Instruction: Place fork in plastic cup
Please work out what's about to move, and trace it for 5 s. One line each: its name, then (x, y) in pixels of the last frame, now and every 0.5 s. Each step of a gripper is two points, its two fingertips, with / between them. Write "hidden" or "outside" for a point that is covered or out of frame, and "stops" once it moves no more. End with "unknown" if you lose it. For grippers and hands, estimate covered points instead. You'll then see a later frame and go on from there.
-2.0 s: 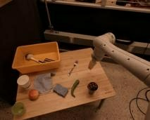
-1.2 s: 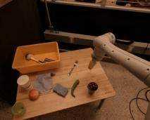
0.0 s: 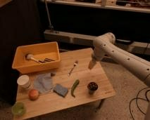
robot's right gripper: (89, 68)/(97, 58) (83, 63)/(91, 55) (76, 58)/(87, 53) (76, 57)/(86, 53) (76, 60)/(84, 56) (76, 60)/(83, 56) (75, 61)/(82, 57) (75, 61)/(81, 57) (74, 63)/(80, 59) (73, 63)/(79, 59) (73, 62)/(76, 60)

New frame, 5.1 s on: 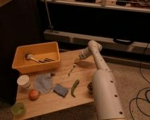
metal fork: (72, 69) (73, 68) (74, 66) (68, 66) (59, 70) (56, 71) (54, 72) (46, 74) (29, 85) (8, 99) hidden
robot's right gripper: (74, 62)/(76, 61) (76, 61)/(76, 61) (77, 57)/(77, 57) (72, 54)/(72, 54) (60, 58)/(60, 57) (56, 59)/(56, 58) (56, 59)/(56, 58) (48, 60)/(48, 59) (28, 69)/(29, 68) outside outside

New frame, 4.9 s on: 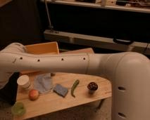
metal fork: hidden (3, 95) (8, 94) (13, 95) (16, 97) (16, 100) (16, 103) (16, 104) (16, 104) (17, 103) (16, 100)
green plastic cup: (19, 109) (19, 109) (19, 109) (19, 109) (19, 109) (19, 109) (19, 109) (18, 110) (18, 110) (18, 110) (22, 103)
robot's right gripper: outside outside (2, 81)/(1, 80) (7, 83)/(7, 82) (9, 86)/(9, 85) (9, 90)/(9, 89) (10, 94)/(9, 93) (9, 98)/(8, 95) (11, 103)/(7, 88) (12, 104)/(7, 85) (12, 104)/(7, 85)

